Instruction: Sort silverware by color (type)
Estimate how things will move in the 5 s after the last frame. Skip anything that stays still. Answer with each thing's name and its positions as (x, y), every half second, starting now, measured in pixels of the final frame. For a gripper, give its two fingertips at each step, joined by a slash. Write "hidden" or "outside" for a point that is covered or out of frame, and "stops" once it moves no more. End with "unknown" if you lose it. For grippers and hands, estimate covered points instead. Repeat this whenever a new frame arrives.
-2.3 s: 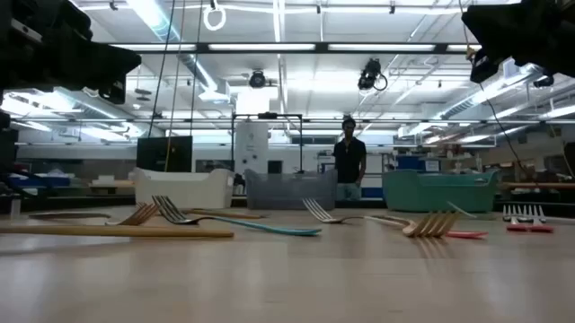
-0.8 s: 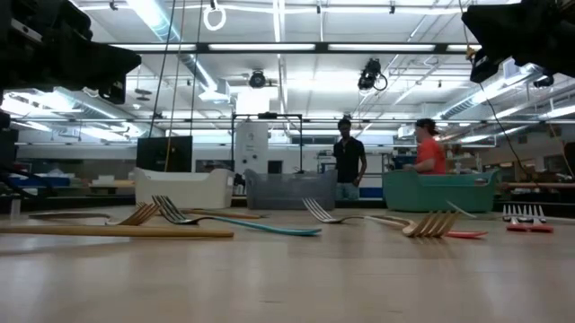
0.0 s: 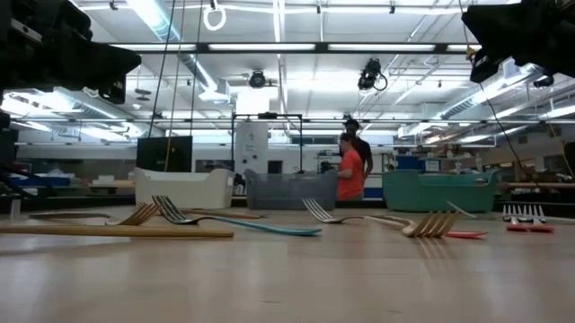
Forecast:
robot's left gripper: (139, 62)/(134, 58) (139, 55)/(134, 51) (141, 28)/(137, 23) (158, 65)/(156, 60) (171, 74)/(171, 72) (177, 80)/(177, 76) stops
robot's right gripper: (465, 13)/(460, 18) (466, 12)/(461, 17) outside (442, 34)/(440, 39) (416, 67)/(416, 71) (394, 93)/(395, 97) (381, 125)/(382, 127) (411, 164)/(412, 165) (397, 183)/(392, 182) (401, 193)/(392, 192) (396, 177)/(386, 176)

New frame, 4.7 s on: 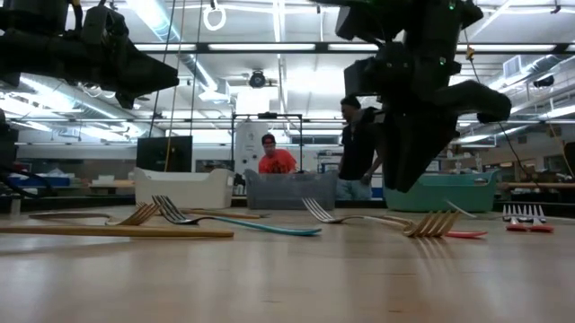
gold fork with wooden handle: (410, 223) (410, 223) (410, 223) (410, 223) (410, 223) (410, 223) (409, 222) (397, 222) (363, 181) (318, 152) (283, 137)
robot's left gripper: (179, 82)/(178, 74) (178, 83)/(177, 75) (179, 70)/(179, 60) (187, 77)/(185, 67) (186, 92)/(185, 84) (187, 91)/(186, 83) (187, 91)/(186, 83) (187, 91)/(185, 84) (187, 92)/(186, 85) (186, 95)/(185, 89) (174, 111)/(173, 105)
robot's right gripper: (404, 190)/(393, 188) (394, 176)/(384, 176) (374, 169)/(365, 169) (349, 121)/(342, 123) (373, 160)/(361, 161) (417, 212)/(392, 211) (421, 228)/(403, 228) (410, 227)/(406, 227) (386, 187)/(382, 187) (321, 155)/(319, 154) (284, 141)/(284, 141)

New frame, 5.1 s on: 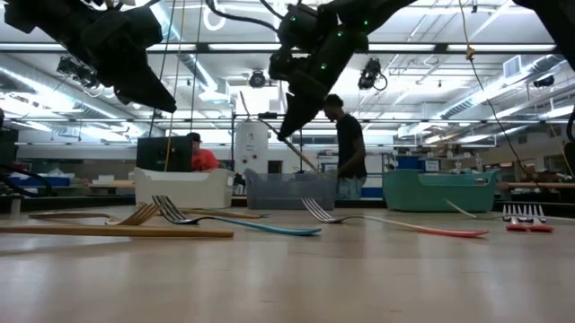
gold fork with wooden handle: (279, 135) (267, 107) (273, 125) (282, 140) (289, 152) (294, 165) (296, 179) (297, 192) stops
robot's left gripper: (174, 110)/(174, 105) (174, 109)/(173, 103) (181, 101)/(181, 95) (192, 98)/(193, 93) (190, 101)/(191, 96) (190, 101)/(191, 95) (189, 101)/(190, 95) (189, 102)/(189, 96) (189, 102)/(189, 96) (180, 113)/(180, 109) (174, 119)/(173, 116)
robot's right gripper: (276, 136)/(276, 137) (262, 103)/(263, 103) (269, 123)/(269, 123) (279, 137)/(280, 138) (292, 150)/(293, 150) (290, 167)/(291, 167) (292, 176)/(293, 176) (288, 171)/(293, 173) (275, 159)/(279, 162) (262, 156)/(266, 160) (280, 157)/(284, 164)

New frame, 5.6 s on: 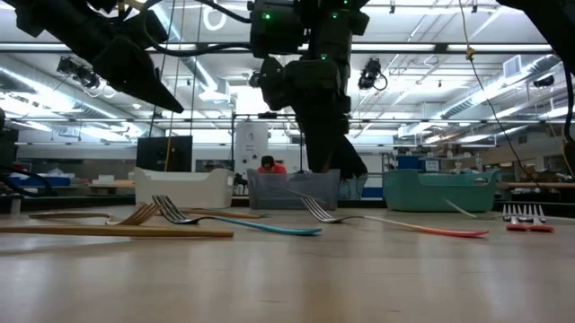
silver fork with red handle: (392, 222) (392, 222) (390, 222) (389, 222) (386, 221) (387, 217) (389, 204) (382, 178) (383, 152) (395, 147) (407, 149)
robot's left gripper: (182, 111)/(181, 110) (190, 97)/(191, 99) (191, 95)/(192, 97) (191, 95)/(192, 97) (191, 94)/(193, 96) (192, 93)/(194, 95) (191, 95)/(193, 96) (190, 96)/(192, 98) (190, 97)/(192, 98) (190, 97)/(192, 98) (185, 103)/(187, 105)
robot's right gripper: (316, 167)/(319, 171) (346, 196)/(350, 197) (346, 207)/(353, 206) (349, 208)/(359, 207) (361, 228)/(365, 227) (368, 229)/(368, 229) (389, 212)/(389, 212) (372, 180)/(371, 180) (374, 155)/(373, 155) (394, 148)/(393, 148) (401, 152)/(401, 152)

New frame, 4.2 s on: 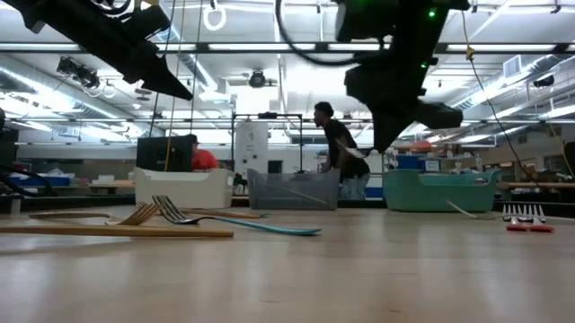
silver fork with red handle: (386, 148) (401, 146) (411, 152) (421, 155) (429, 163) (430, 179) hidden hidden hidden hidden hidden
robot's left gripper: (190, 97)/(192, 98) (190, 97)/(191, 99) (184, 106)/(185, 106) (180, 110)/(181, 111) stops
robot's right gripper: (381, 150)/(380, 150) (395, 148)/(394, 147) (405, 155)/(404, 155) (416, 157)/(415, 157) (424, 168)/(424, 168) (425, 183)/(425, 183) (424, 189)/(418, 187) (420, 172)/(410, 169) (436, 165)/(428, 164) (436, 163)/(439, 164) (483, 184)/(484, 183)

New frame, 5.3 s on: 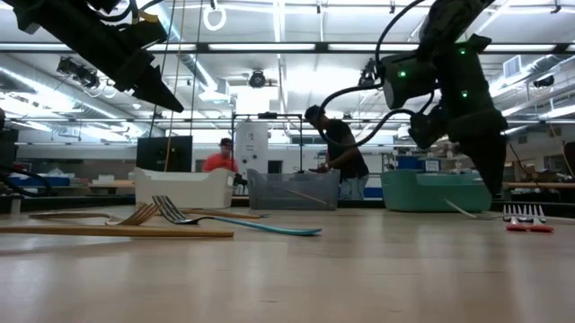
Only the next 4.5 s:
silver fork with red handle: (511, 216) (511, 216) (511, 216) (502, 210) (490, 201) (477, 192) (461, 181) (444, 170) (441, 164) (434, 165)
silver fork with red handle: (515, 220) (515, 220) (515, 220) (509, 220) (503, 220) stops
robot's right gripper: (499, 193)/(499, 192) (511, 208)/(511, 206) (525, 219)/(526, 217) (511, 220)/(511, 220) (486, 205)/(486, 205) (455, 181)/(455, 181) (446, 176)/(445, 176) (436, 170)/(435, 170) (441, 168)/(441, 168) (435, 166)/(435, 166)

